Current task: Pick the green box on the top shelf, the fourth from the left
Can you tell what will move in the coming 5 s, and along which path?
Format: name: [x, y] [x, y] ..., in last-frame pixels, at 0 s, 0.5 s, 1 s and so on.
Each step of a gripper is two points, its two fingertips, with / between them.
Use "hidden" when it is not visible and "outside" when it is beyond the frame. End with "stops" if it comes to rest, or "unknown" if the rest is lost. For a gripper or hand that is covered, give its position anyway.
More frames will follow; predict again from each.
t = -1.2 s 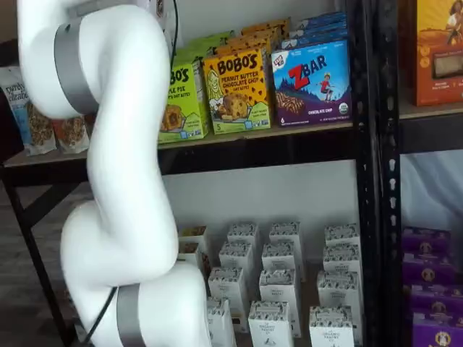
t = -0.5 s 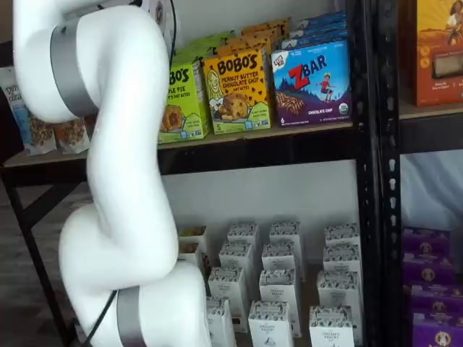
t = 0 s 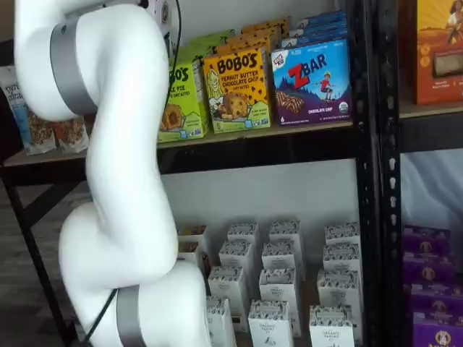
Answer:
white gripper with black fingers: [155, 77]/[160, 65] [163, 78]/[168, 66] [168, 80]/[172, 68] [170, 85]/[175, 73] [171, 91]/[176, 79] [171, 93]/[175, 81] [170, 94]/[175, 84] [170, 93]/[174, 87] [169, 93]/[173, 87] [168, 93]/[171, 87] [161, 92]/[165, 86]

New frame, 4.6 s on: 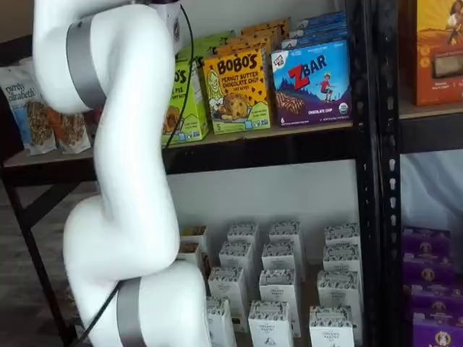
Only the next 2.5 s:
green Bobo's apple pie box: [176, 103] [170, 102] [164, 104] [164, 114] [167, 131] [169, 145]
white gripper with black fingers: [167, 93]/[171, 87] [159, 92]/[164, 86] [153, 93]/[157, 87] [152, 104]/[157, 97] [157, 120]/[161, 113] [160, 134]/[164, 127]

